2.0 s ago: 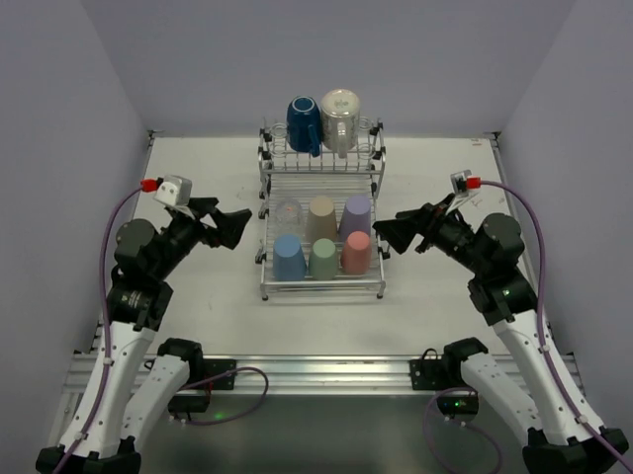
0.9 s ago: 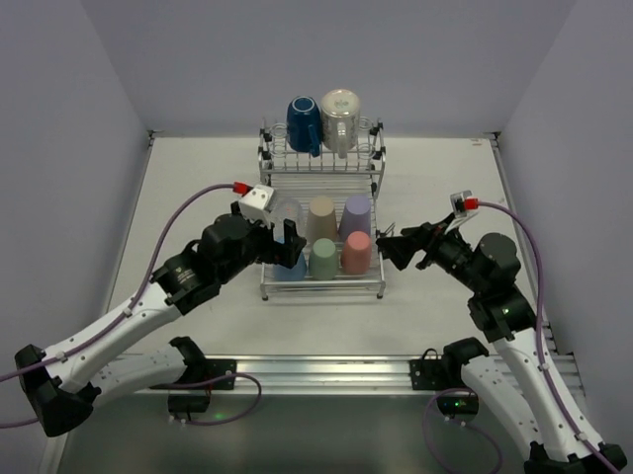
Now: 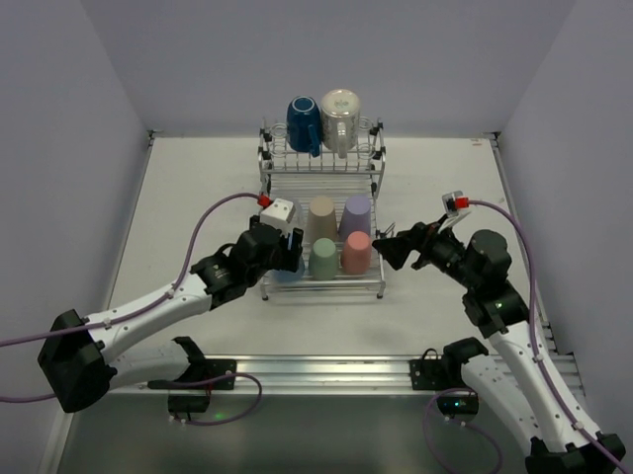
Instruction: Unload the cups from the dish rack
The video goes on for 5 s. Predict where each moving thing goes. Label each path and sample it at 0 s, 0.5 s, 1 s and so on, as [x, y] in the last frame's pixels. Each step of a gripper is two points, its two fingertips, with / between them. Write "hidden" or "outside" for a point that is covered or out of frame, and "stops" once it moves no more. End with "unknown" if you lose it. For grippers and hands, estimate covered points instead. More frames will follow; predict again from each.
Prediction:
light blue plastic cup: [287, 259] [274, 232] [294, 221] [322, 216] [406, 163] hidden [434, 168] [428, 179] stops
robot's left gripper: [276, 240]/[301, 248] [254, 218]/[280, 224] [276, 219]/[291, 229] [289, 221]/[304, 236] [257, 225]/[289, 236] [262, 245]/[293, 258] [269, 252]/[299, 265] [273, 252]/[303, 265] [281, 254]/[310, 267] [296, 246]/[325, 260] [313, 244]/[342, 259]
robot's right gripper: [374, 241]/[395, 234] [355, 238]/[370, 232] [324, 251]/[328, 241] [329, 239]/[329, 238] [390, 169]/[391, 169] [451, 123]/[453, 123] [421, 163]/[423, 163] [414, 177]/[415, 177] [404, 172]/[424, 174] [409, 147]/[440, 152] [386, 210]/[408, 211]

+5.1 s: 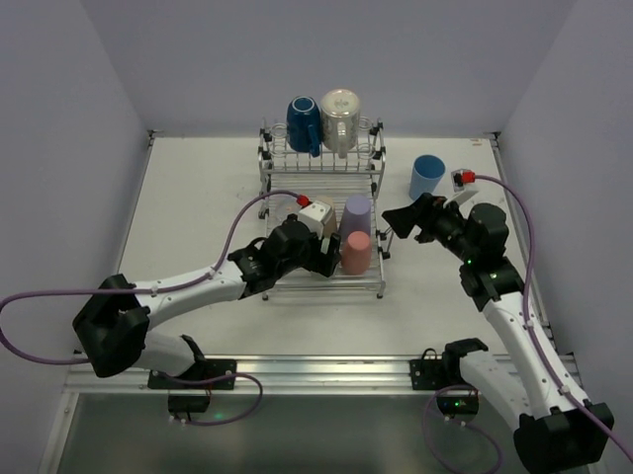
green plastic cup: [323, 259] [317, 242] [325, 234] [357, 233] [406, 216] [455, 200] [476, 195] [472, 204] [470, 210] stops
robot's left gripper: [313, 243]/[340, 256] [302, 229]/[324, 238] [312, 226]/[327, 238] [321, 225]/[336, 240] [286, 231]/[314, 247] [283, 256]/[311, 272] [287, 260]/[313, 277] [289, 261]/[315, 278] [307, 253]/[334, 269] [343, 237]/[372, 253] [349, 233]/[371, 245]
robot's right gripper: [385, 213]/[405, 213] [369, 232]/[383, 229] [350, 251]/[355, 244] [350, 242]/[350, 242] [393, 188]/[394, 188] [448, 203]/[449, 203] [461, 197]/[462, 198] [452, 204]/[463, 208] [437, 173]/[467, 186] [407, 227]/[431, 232] [402, 238]/[422, 238]

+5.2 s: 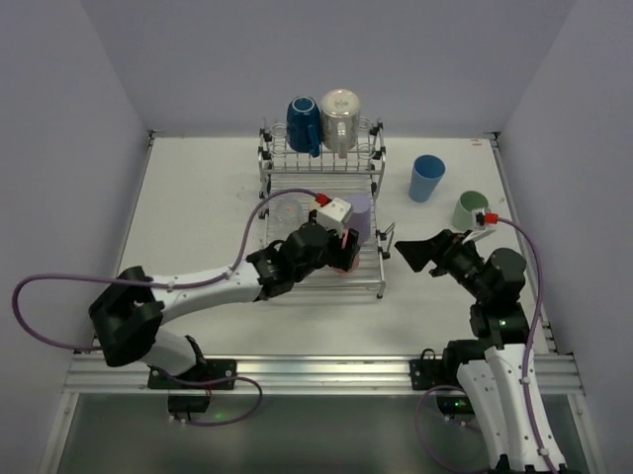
pink plastic cup: [345, 251] [346, 242] [360, 239] [417, 177] [458, 173] [485, 187] [480, 194] [475, 202] [474, 201] hidden [475, 200]
robot's left gripper: [337, 234]/[360, 246] [327, 219]/[342, 229] [344, 225]/[354, 236] [299, 230]/[323, 245] [287, 260]/[313, 277] [287, 269]/[312, 286] [287, 268]/[313, 285] [286, 266]/[312, 283] [288, 258]/[316, 274] [304, 220]/[338, 232] [307, 200]/[341, 210]
robot's right gripper: [397, 243]/[415, 243] [372, 261]/[375, 251] [365, 249]/[364, 248] [400, 173]/[400, 173] [468, 181]/[469, 181] [470, 180]/[471, 180] [467, 184]/[468, 184] [461, 192]/[462, 192] [455, 191]/[468, 195] [420, 181]/[444, 187] [399, 224]/[417, 225]

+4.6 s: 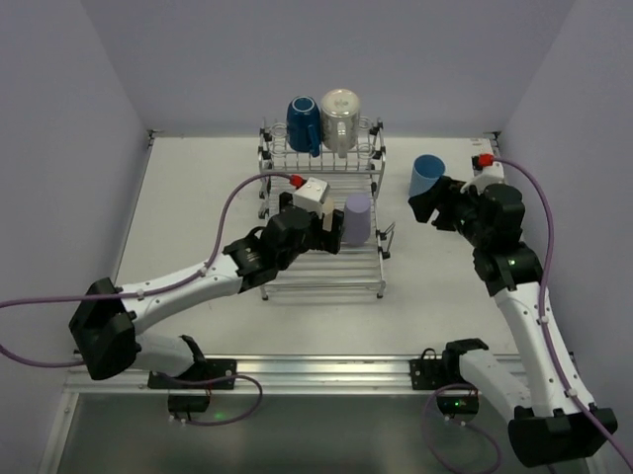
beige plastic cup: [321, 221] [321, 221] [317, 219] [319, 218] [334, 224] [363, 202] [413, 158] [449, 123] [442, 139] [435, 156] [430, 168]
robot's left gripper: [308, 215]/[342, 227] [309, 201]/[342, 211] [311, 205]/[334, 212] [277, 193]/[300, 199] [306, 206]/[319, 213] [307, 210]/[325, 221] [262, 229]/[293, 241] [269, 233]/[302, 249] [282, 237]/[313, 253] [290, 237]/[321, 252] [296, 238]/[325, 253]
robot's right gripper: [411, 198]/[433, 202] [397, 222]/[415, 223] [394, 224]/[410, 223] [361, 240]/[371, 236] [347, 244]/[347, 234] [350, 220]/[350, 219] [434, 132]/[436, 132] [435, 127]/[437, 127] [426, 147]/[428, 147] [423, 161]/[425, 161] [417, 172]/[420, 172]

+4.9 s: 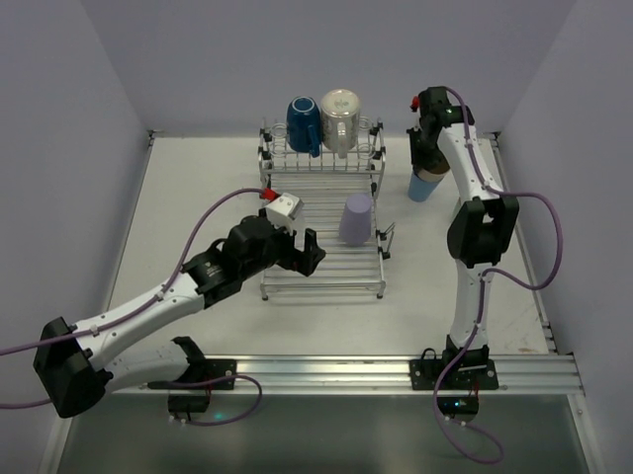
purple plastic cup: [355, 219] [355, 219] [355, 219] [355, 219] [356, 218] [341, 219] [344, 205] [356, 197] [426, 114] [453, 106] [448, 133]
robot's left gripper: [295, 238]/[325, 253] [304, 237]/[334, 251] [327, 213]/[356, 226] [337, 207]/[367, 218] [350, 203]/[373, 213] [321, 201]/[342, 209] [325, 197]/[335, 204] [331, 203]/[343, 210] [283, 214]/[310, 224] [265, 228]/[299, 235] [271, 231]/[305, 239]
robot's right gripper: [418, 172]/[419, 172] [409, 158]/[431, 156] [411, 154]/[435, 155] [398, 168]/[419, 167] [388, 181]/[406, 180] [376, 221]/[387, 218] [373, 234]/[374, 226] [369, 214]/[369, 214] [452, 104]/[452, 104] [444, 103]/[445, 103] [437, 130]/[438, 130]

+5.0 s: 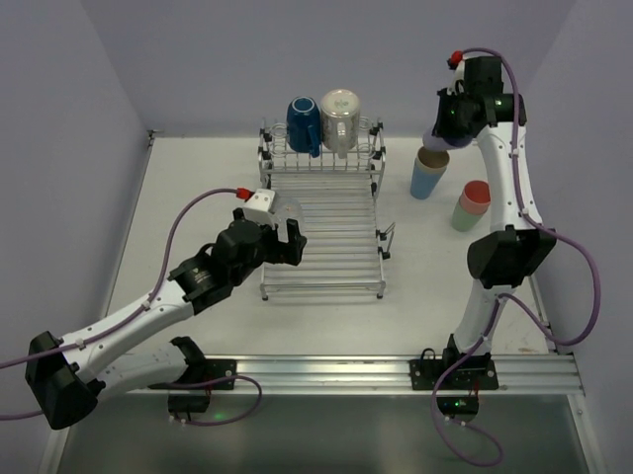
purple plastic cup: [447, 135] [443, 147] [440, 149] [433, 154] stops
clear glass tumbler: [288, 217] [288, 217] [288, 217] [288, 217] [288, 217] [288, 217] hidden [307, 218] [331, 233] [339, 224] [412, 234]
robot's left gripper: [271, 231]/[305, 239] [272, 230]/[306, 238] [272, 230]/[306, 238] [275, 229]/[309, 237] [282, 211]/[317, 216] [275, 207]/[308, 210] [284, 206]/[307, 210] [294, 205]/[313, 210] [319, 219]/[326, 225] [318, 225]/[331, 234] [265, 226]/[294, 237]
robot's right gripper: [436, 133]/[437, 133] [433, 144]/[434, 144] [428, 148]/[428, 148] [413, 152]/[430, 151] [411, 129]/[440, 129] [401, 166]/[426, 164] [385, 195]/[402, 189] [363, 245]/[370, 242] [343, 245]/[343, 240] [343, 229]/[343, 229] [409, 226]/[410, 226]

